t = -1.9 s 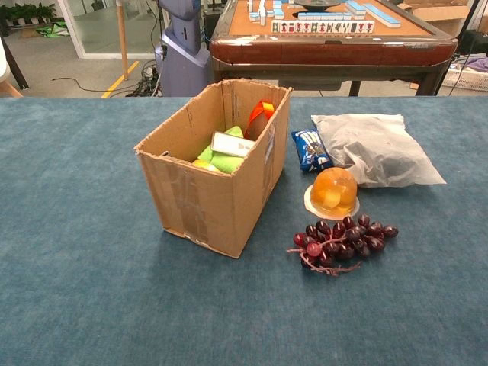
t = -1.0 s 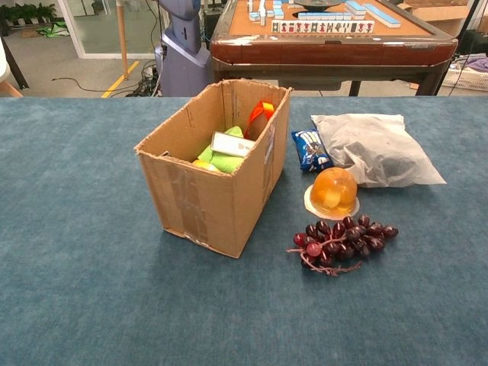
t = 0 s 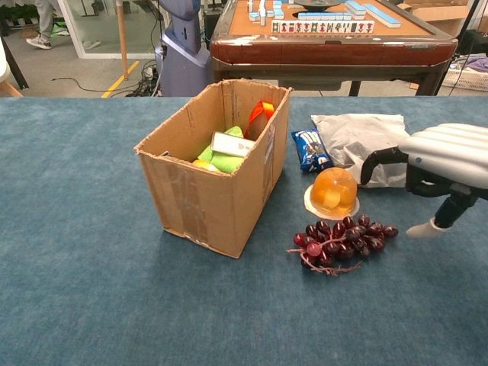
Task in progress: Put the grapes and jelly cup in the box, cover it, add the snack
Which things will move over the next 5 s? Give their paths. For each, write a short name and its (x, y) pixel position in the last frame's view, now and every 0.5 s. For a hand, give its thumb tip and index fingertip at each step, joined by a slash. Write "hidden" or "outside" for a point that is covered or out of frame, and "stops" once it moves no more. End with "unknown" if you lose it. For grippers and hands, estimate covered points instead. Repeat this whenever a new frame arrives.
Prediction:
bunch of dark red grapes: (343, 242) (343, 242) (341, 241) (341, 227) (346, 175) (326, 95) (285, 65) (249, 83) (239, 144) (243, 141) (248, 139)
five-fingered robot hand: (409, 233)/(364, 182) (377, 253)/(342, 213) (367, 259)/(338, 221) (362, 241)/(344, 207) (365, 193)/(346, 156) (345, 114)/(326, 71) (305, 81)/(286, 37) (272, 91)/(252, 49) (297, 74)/(274, 0) (409, 68)/(382, 19) (442, 126)/(411, 87)

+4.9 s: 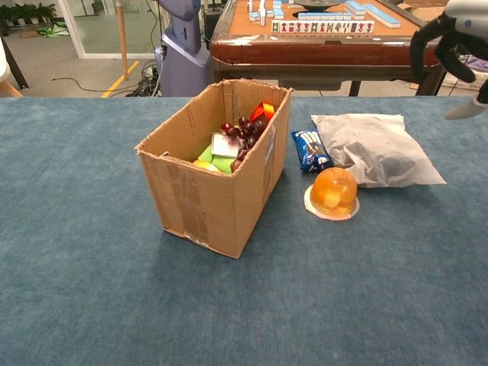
orange jelly cup: (332, 194) (332, 194) (332, 194) (332, 194) (333, 195) (334, 195) (334, 195) (325, 191) (323, 180) (327, 132) (300, 89)
five-fingered robot hand: (448, 117)/(418, 78) (420, 164)/(382, 124) (390, 183)/(353, 143) (363, 199)/(327, 162) (353, 204)/(317, 172) (352, 210)/(318, 175) (354, 208)/(320, 174) (346, 205)/(311, 170) (346, 198)/(307, 159) (352, 155)/(307, 107) (324, 115)/(282, 62)

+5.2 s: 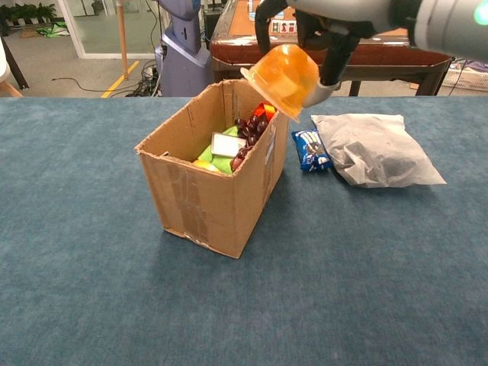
orange jelly cup: (282, 80) (242, 104) (220, 144) (214, 154) stops
white fabric bag: (374, 151) (374, 151) (374, 151) (374, 151) (374, 151) (374, 151) (374, 150) (383, 146) (403, 106) (396, 17) (288, 37)
five-fingered robot hand: (304, 104)/(265, 52) (259, 119)/(219, 66) (329, 79)/(305, 14) (442, 94)/(403, 21) (459, 150)/(408, 67) (431, 185)/(389, 114) (399, 189)/(364, 125) (391, 172)/(367, 127) (406, 124)/(389, 84) (402, 25)/(379, 0) (303, 50)/(268, 0)

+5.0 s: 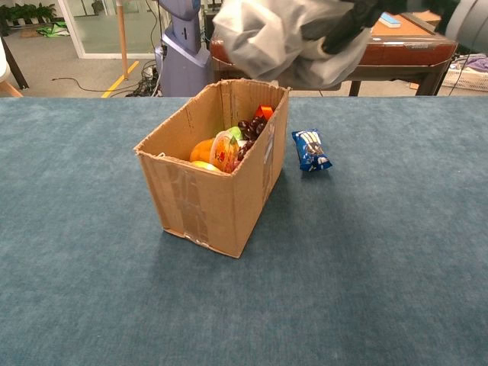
white fabric bag: (288, 37) (229, 76) (201, 120) (193, 117) (198, 106) (217, 120) (220, 119) stops
five-fingered robot hand: (303, 50)/(268, 0) (252, 96)/(206, 24) (234, 142)/(169, 82) (233, 138)/(161, 87) (233, 125)/(167, 80) (253, 133)/(165, 72) (287, 104)/(194, 25) (367, 41)/(320, 0) (427, 30)/(389, 0) (424, 94)/(388, 52) (393, 123)/(357, 89)

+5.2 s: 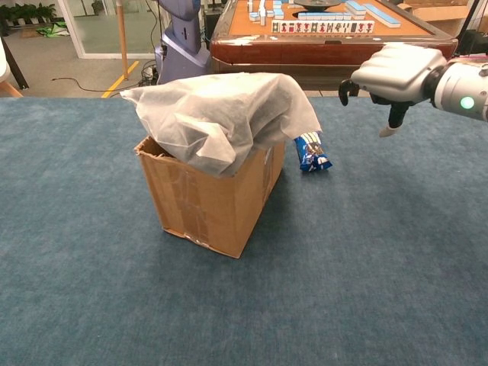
blue snack packet: (312, 150) (312, 150) (312, 150) (313, 151) (317, 156) (317, 157) (316, 157) (322, 158) (332, 144) (350, 95) (330, 57)
five-fingered robot hand: (381, 135)/(345, 104) (357, 143)/(314, 118) (343, 155)/(301, 129) (343, 164)/(305, 138) (347, 164)/(317, 142) (343, 162)/(317, 143) (340, 165)/(316, 145) (342, 168)/(324, 148) (350, 155)/(336, 134) (371, 108)/(357, 84) (352, 74)/(337, 45)

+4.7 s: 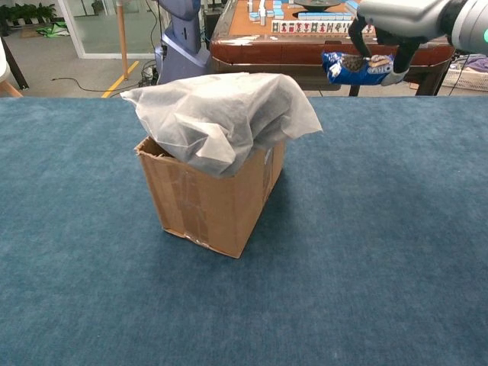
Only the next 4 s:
blue snack packet: (359, 69) (309, 52) (249, 62) (249, 78) (243, 81) stops
five-fingered robot hand: (383, 83)/(368, 56) (332, 69)/(316, 39) (276, 82)/(259, 53) (277, 97)/(259, 72) (266, 85)/(238, 38) (293, 49)/(262, 7) (418, 37)/(385, 0) outside outside

